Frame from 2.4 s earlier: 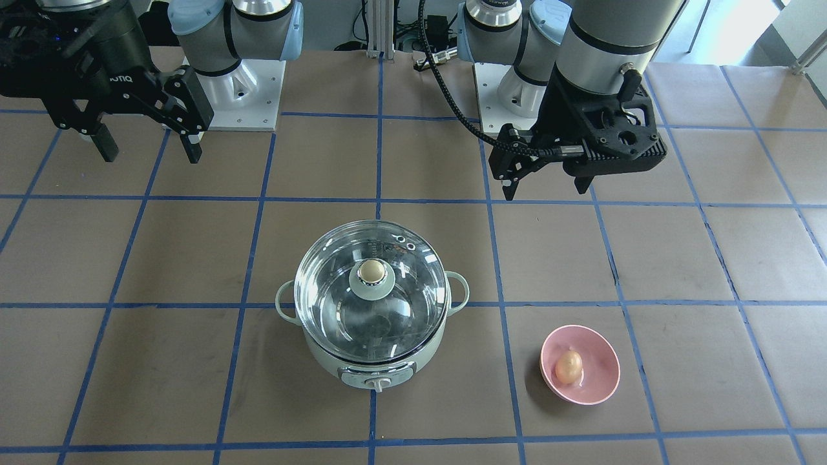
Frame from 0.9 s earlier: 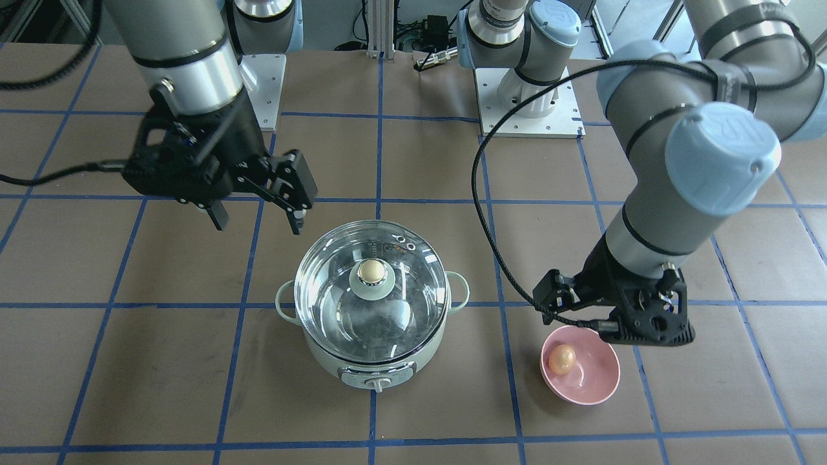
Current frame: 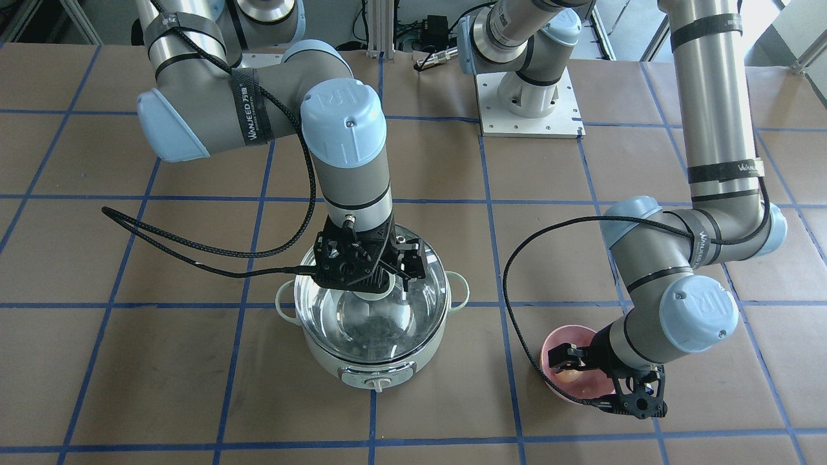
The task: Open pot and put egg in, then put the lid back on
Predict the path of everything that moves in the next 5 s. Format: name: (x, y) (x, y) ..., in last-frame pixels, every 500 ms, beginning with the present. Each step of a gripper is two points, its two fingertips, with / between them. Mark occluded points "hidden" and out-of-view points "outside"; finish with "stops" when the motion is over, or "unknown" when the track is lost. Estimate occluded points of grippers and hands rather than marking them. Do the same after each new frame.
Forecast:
glass pot lid with knob: (372, 291) (371, 291) (282, 288) (192, 285) (104, 281) (76, 276) (48, 270) (22, 264) (25, 257) (27, 249) (48, 247)
brown egg: (567, 369) (564, 362) (573, 354) (583, 347) (589, 339) (515, 332) (440, 324) (369, 316) (362, 312) (356, 307) (345, 307)
robot's left gripper: (607, 373)/(558, 369) (597, 365)/(552, 362) (586, 363)/(555, 361) (586, 366)/(562, 363) (600, 343)/(574, 341) (497, 300)/(468, 301) (399, 288)/(373, 292) (379, 297)/(354, 300) (379, 301)/(355, 304) (390, 290)/(340, 296) (413, 224)/(356, 230)
robot's right gripper: (403, 291)/(347, 285) (391, 288)/(347, 283) (388, 286)/(358, 283) (301, 272)/(267, 271) (114, 269)/(76, 273) (28, 257)/outside (19, 253)/outside (20, 252)/outside (21, 247)/outside (24, 233)/outside (36, 231)/(0, 233)

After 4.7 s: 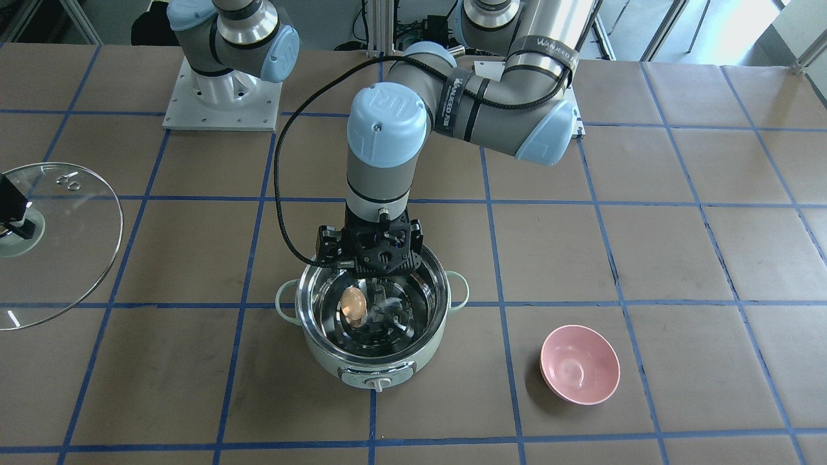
glass pot lid with knob: (28, 245) (61, 248) (144, 258) (274, 276) (368, 288) stops
brown egg: (353, 305) (339, 309) (332, 310) stops
robot's left gripper: (393, 269)/(339, 274) (451, 188)/(393, 196) (589, 139)/(529, 147) (652, 181)/(586, 184) (609, 196)/(539, 193) stops
robot's right gripper: (26, 232)/outside (62, 234)/(27, 235) (179, 259)/(143, 257) (312, 277)/(278, 275) (389, 280)/(358, 277) (396, 281)/(365, 279) (389, 282)/(358, 281) stops

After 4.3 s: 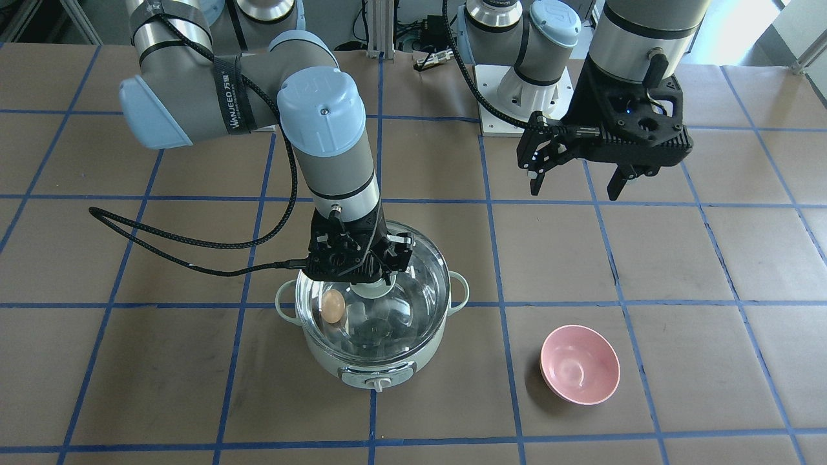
robot's right gripper: (386, 285)/(356, 283) (387, 285)/(356, 283) (393, 284)/(337, 281) (302, 257)/(238, 258) (216, 154)/(143, 155) (212, 141)/(138, 142) stops

